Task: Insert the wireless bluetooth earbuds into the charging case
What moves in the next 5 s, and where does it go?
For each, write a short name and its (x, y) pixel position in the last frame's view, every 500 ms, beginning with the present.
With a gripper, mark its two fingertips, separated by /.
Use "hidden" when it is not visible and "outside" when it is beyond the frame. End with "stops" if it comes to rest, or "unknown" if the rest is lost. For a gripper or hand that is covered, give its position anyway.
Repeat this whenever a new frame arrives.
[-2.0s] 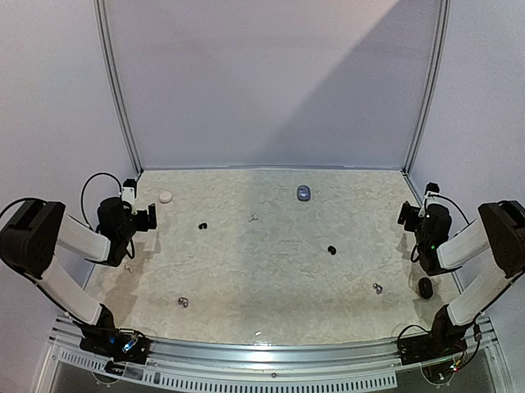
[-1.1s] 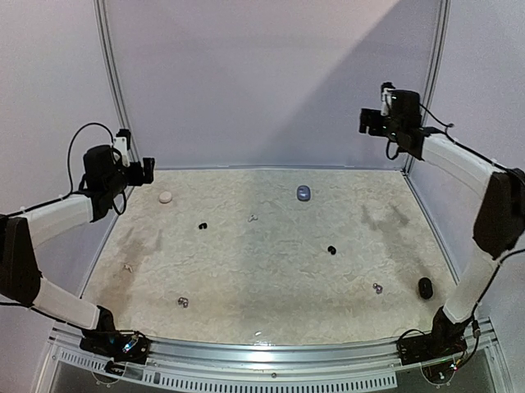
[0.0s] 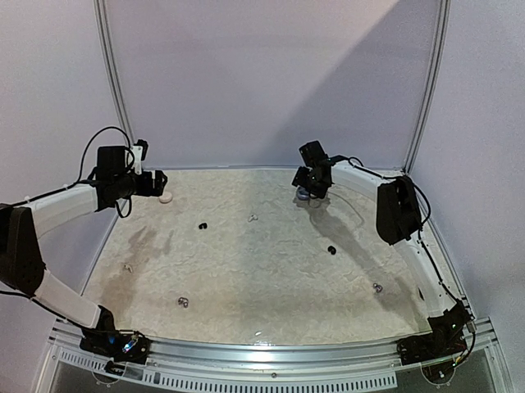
blue-purple charging case: (304, 193) (298, 192) (296, 198) (293, 226) (292, 243) (293, 243) (275, 217) (242, 172) (227, 161) (219, 162) (213, 162)
robot's left gripper: (140, 177)/(166, 179) (138, 176)/(165, 179) (138, 173)/(165, 178) (138, 172)/(165, 178) (139, 171)/(165, 177) (137, 171)/(164, 178) (141, 176)/(168, 183) (183, 158)/(192, 162) (208, 162)/(213, 169) (211, 161)/(212, 163) (207, 162)/(207, 167)
robot's right gripper: (298, 182)/(315, 191) (293, 188)/(306, 194) (293, 191)/(304, 195) (285, 215)/(297, 216) (281, 244)/(300, 240) (290, 248)/(305, 243) (289, 247)/(302, 241) (251, 184)/(263, 172) (218, 169)/(226, 149) (215, 175)/(222, 155) (219, 181)/(234, 154)

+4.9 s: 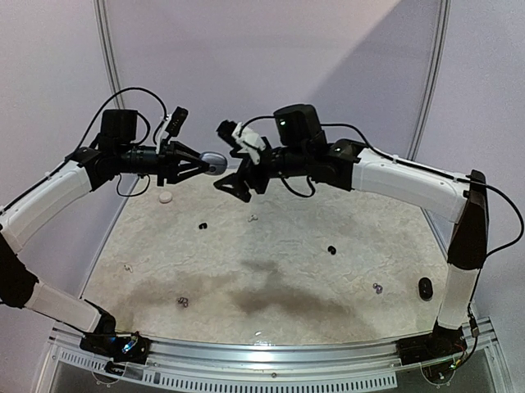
blue-purple charging case: (212, 163) (214, 158) (214, 159) (213, 160) (213, 155) (214, 154) (215, 161) (215, 163) (216, 165) (215, 171) (215, 175)
robot's left gripper: (207, 161)/(207, 166) (209, 156)/(209, 162) (209, 152)/(209, 158) (210, 157)/(210, 165) (210, 162)/(210, 171) (210, 155)/(210, 161) (211, 163)/(211, 170) (211, 163)/(211, 170) (211, 165)/(211, 173) (209, 170)/(209, 181) (210, 177)/(209, 186)
robot's right gripper: (217, 185)/(232, 155) (222, 169)/(225, 161) (222, 161)/(224, 158) (223, 169)/(225, 165) (222, 163)/(224, 158) (222, 160)/(224, 155) (222, 159)/(229, 148) (217, 164)/(228, 145) (215, 171)/(226, 154) (215, 174)/(224, 162) (216, 169)/(226, 156)

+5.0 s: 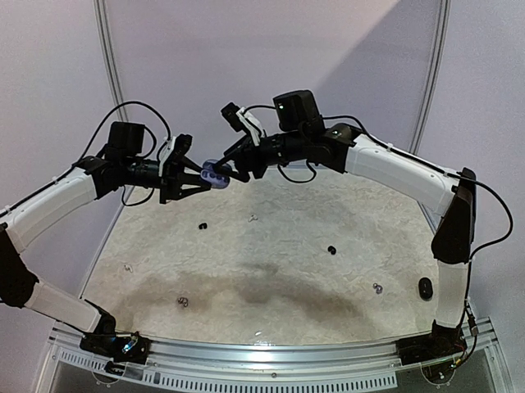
metallic purple earbud: (377, 288) (377, 288) (377, 288) (377, 288) (377, 288) (377, 288) (377, 288) (374, 287) (372, 288) (358, 261) (311, 174)
robot's left gripper: (210, 177)/(210, 186) (213, 181)/(213, 188) (214, 180)/(215, 185) (214, 176)/(215, 182) (215, 181)/(215, 187) (215, 184)/(215, 191) (215, 184)/(215, 192) (215, 185)/(215, 192) (215, 184)/(215, 192) (215, 184)/(215, 192) (219, 173)/(221, 179)
robot's right gripper: (216, 168)/(227, 155) (218, 164)/(231, 152) (246, 141)/(263, 139) (361, 240)/(377, 241) (377, 267)/(391, 269) (380, 276)/(390, 279) (382, 283)/(388, 285) (374, 284)/(380, 286) (374, 286)/(377, 288) (371, 275)/(373, 275) (311, 166)/(314, 166)

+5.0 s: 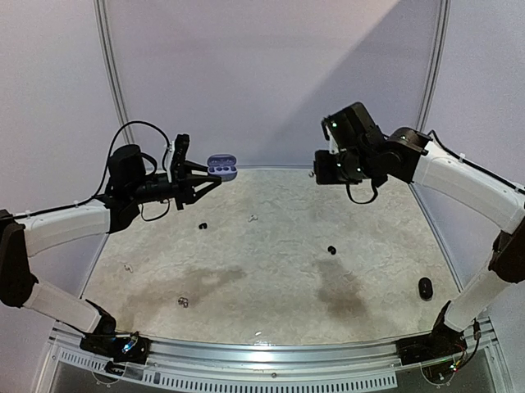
blue-purple charging case: (222, 168) (224, 162) (224, 158) (224, 157) (223, 156) (223, 155) (223, 154) (224, 154) (226, 157) stops
metallic purple earbud: (313, 174) (258, 159) (232, 152) (231, 154) (230, 153) (229, 153) (229, 152) (230, 151) (232, 155) stops
robot's left gripper: (218, 173)/(220, 180) (222, 167)/(225, 173) (222, 163)/(225, 169) (221, 162)/(224, 168) (221, 161)/(224, 166) (220, 160)/(224, 165) (220, 160)/(224, 165) (220, 159)/(224, 165) (222, 163)/(225, 170) stops
robot's right gripper: (317, 172)/(320, 172) (244, 141)/(247, 139) (231, 149)/(233, 146) (233, 147)/(235, 145) (231, 149)/(234, 147) (229, 152)/(237, 147) (231, 156)/(242, 148) (244, 153)/(256, 143) (236, 147)/(242, 143) (235, 151)/(239, 149) (238, 152)/(243, 149)

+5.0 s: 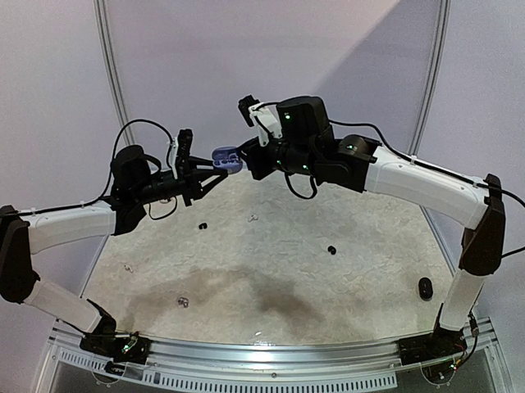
blue-purple charging case: (227, 160) (227, 160) (227, 160) (227, 161) (227, 162) (226, 160) (225, 158) (226, 159) (226, 161) (223, 158) (199, 148)
metallic purple earbud: (234, 158) (234, 158) (233, 158) (233, 159) (233, 160) (232, 159) (231, 156) (231, 158) (231, 159) (229, 157) (206, 147)
robot's left gripper: (223, 166)/(226, 172) (223, 166)/(226, 172) (223, 166)/(226, 172) (223, 166)/(226, 173) (223, 167)/(226, 173) (222, 165)/(225, 171) (221, 164)/(225, 170) (222, 164)/(225, 170) (221, 166)/(225, 172) (220, 165)/(223, 170) (204, 158)/(207, 163)
robot's right gripper: (238, 152)/(242, 150) (237, 151)/(242, 148) (233, 152)/(240, 148) (233, 158)/(238, 155) (233, 160)/(240, 156) (235, 161)/(245, 154) (235, 152)/(242, 148) (235, 149)/(240, 146) (238, 158)/(240, 157) (241, 155)/(249, 151) (240, 149)/(263, 137)

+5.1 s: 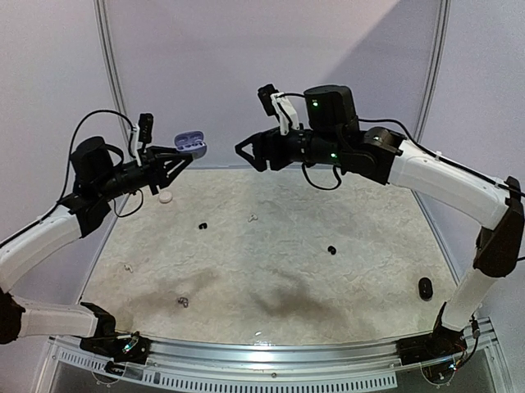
blue-purple charging case: (190, 145) (155, 171) (145, 188) (144, 191) stops
metallic purple earbud: (197, 144) (161, 170) (151, 187) (150, 190) stops
robot's left gripper: (187, 152)/(190, 156) (147, 177)/(153, 180) (142, 198)/(148, 201) stops
robot's right gripper: (237, 150)/(260, 141) (184, 244)/(205, 233) (175, 299)/(193, 282) (178, 307)/(189, 292) (184, 305)/(190, 295) (192, 303)/(199, 292) (187, 304)/(196, 293) (193, 298)/(200, 289) (190, 299)/(198, 288) (187, 299)/(193, 290) (188, 294)/(191, 289)

